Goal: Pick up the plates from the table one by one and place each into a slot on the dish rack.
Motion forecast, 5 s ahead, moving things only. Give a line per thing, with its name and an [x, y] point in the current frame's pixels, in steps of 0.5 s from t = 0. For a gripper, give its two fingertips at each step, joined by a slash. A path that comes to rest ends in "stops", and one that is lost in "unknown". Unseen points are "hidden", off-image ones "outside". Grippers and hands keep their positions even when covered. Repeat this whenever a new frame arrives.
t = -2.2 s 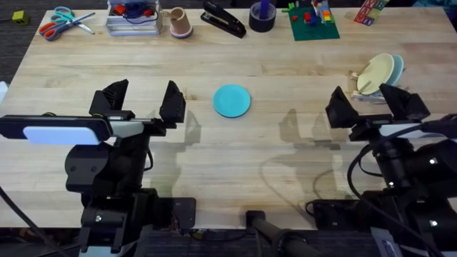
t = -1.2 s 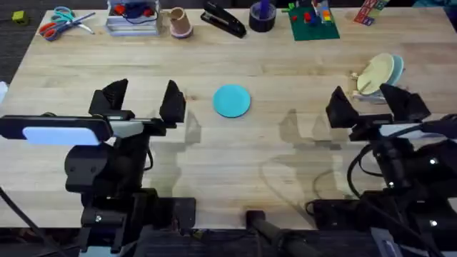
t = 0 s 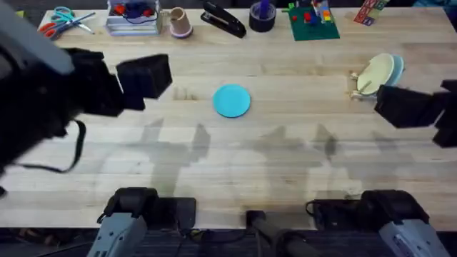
robot's left gripper: [102, 52]/[156, 55] [107, 48]/[159, 47] [114, 44]/[163, 43] [138, 47]/[138, 47] [147, 52]/[147, 52] [180, 59]/[180, 59] [199, 65]/[199, 65] [208, 68]/[208, 68] [210, 73]/[210, 73] [211, 88]/[211, 88] [217, 96]/[217, 96]
robot's right gripper: [387, 87]/[446, 83] [382, 83]/[438, 79] [369, 90]/[418, 87] stops

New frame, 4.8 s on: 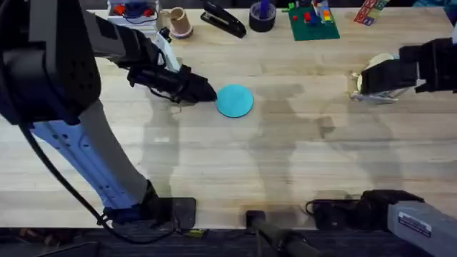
robot's left gripper: [215, 96]/[215, 96] [217, 96]/[217, 96] [217, 96]/[217, 96] [217, 95]/[217, 95] [217, 84]/[217, 84] [223, 82]/[223, 82] [221, 90]/[221, 90] [220, 98]/[220, 98] stops
robot's right gripper: [368, 90]/[418, 88] [368, 90]/[418, 88] [368, 90]/[418, 88] [369, 90]/[418, 88] [368, 90]/[418, 88] [369, 90]/[418, 88] [369, 90]/[418, 88] [368, 90]/[418, 88] [367, 89]/[416, 87] [326, 67]/[359, 72] [280, 69]/[305, 78]

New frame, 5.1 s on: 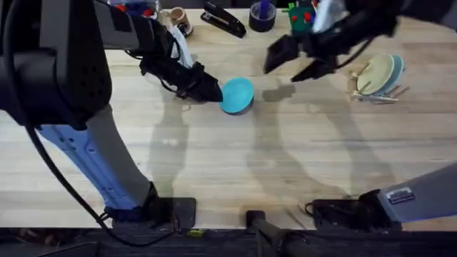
teal plate: [236, 95] [236, 95] [236, 95] [236, 96] [233, 94] [236, 99] [267, 79] [330, 62] [411, 58] [451, 65] [449, 66]
robot's left gripper: [220, 98]/[220, 98] [220, 97]/[220, 97] [220, 97]/[220, 97] [220, 98]/[220, 98] [220, 97]/[220, 97] [212, 88]/[212, 88] [199, 72]/[199, 72] [175, 70]/[175, 70] [152, 72]/[190, 72] stops
robot's right gripper: [268, 71]/[293, 79] [237, 80]/[261, 87] [228, 85]/[252, 91] [233, 87]/[246, 91] [236, 88]/[236, 88] [237, 90]/[237, 90] [262, 72]/[262, 72] [332, 51]/[333, 51] [427, 43]/[427, 43] outside outside

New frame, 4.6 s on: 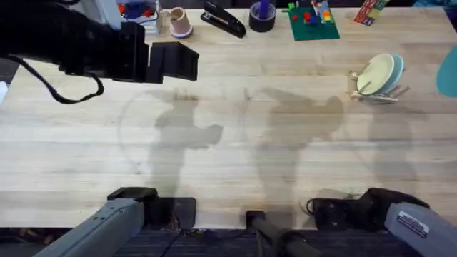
teal plate: [456, 67] [447, 66] [443, 66] [452, 66] [449, 62] [445, 62] [441, 62] [434, 61] [426, 60] stops
robot's right gripper: outside outside [455, 54]/[455, 54] outside outside outside outside [445, 51]/[445, 51] [433, 52]/[433, 52] [433, 50]/[434, 50] [430, 48]/[430, 48]

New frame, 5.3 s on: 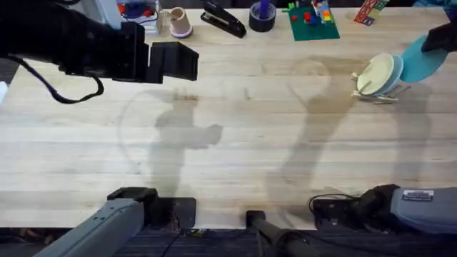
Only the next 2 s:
teal plate: [423, 58] [416, 64] [407, 70] [396, 76] [396, 76]
robot's right gripper: [429, 49]/[430, 49] [415, 59]/[415, 59] [412, 60]/[414, 60] [411, 60]/[415, 60] [429, 51]/[437, 51]

